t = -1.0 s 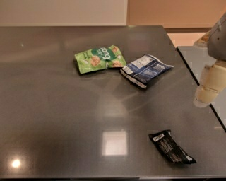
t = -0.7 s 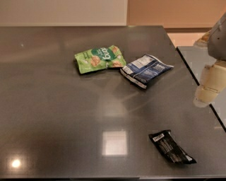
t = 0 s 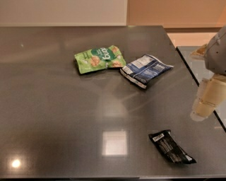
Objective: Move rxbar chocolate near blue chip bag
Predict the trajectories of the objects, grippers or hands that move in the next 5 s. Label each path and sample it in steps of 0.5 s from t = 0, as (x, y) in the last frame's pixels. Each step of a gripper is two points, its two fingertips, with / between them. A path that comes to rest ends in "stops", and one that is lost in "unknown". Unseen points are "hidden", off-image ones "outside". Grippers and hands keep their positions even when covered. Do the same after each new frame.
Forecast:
black rxbar chocolate bar: (172, 148) (172, 148) (172, 148) (172, 148) (172, 148) (170, 146) (164, 140) (161, 132) (165, 119) (167, 102) (168, 87)
robot gripper with beige fingers: (191, 56)/(196, 119) (183, 73)/(195, 139) (176, 88)/(195, 160) (169, 105)/(194, 176) (166, 114)/(191, 180) (166, 121)/(186, 175) (170, 130)/(178, 158) (173, 132)/(174, 142) (176, 120)/(177, 129) (178, 102)/(178, 110) (178, 87)/(178, 94)

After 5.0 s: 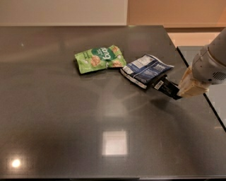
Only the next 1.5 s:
black rxbar chocolate bar: (168, 87) (166, 80) (164, 75) (164, 86)
robot gripper with beige fingers: (178, 87)/(178, 94) (175, 80)/(175, 86) (172, 74)/(172, 81) (171, 73)/(172, 87)

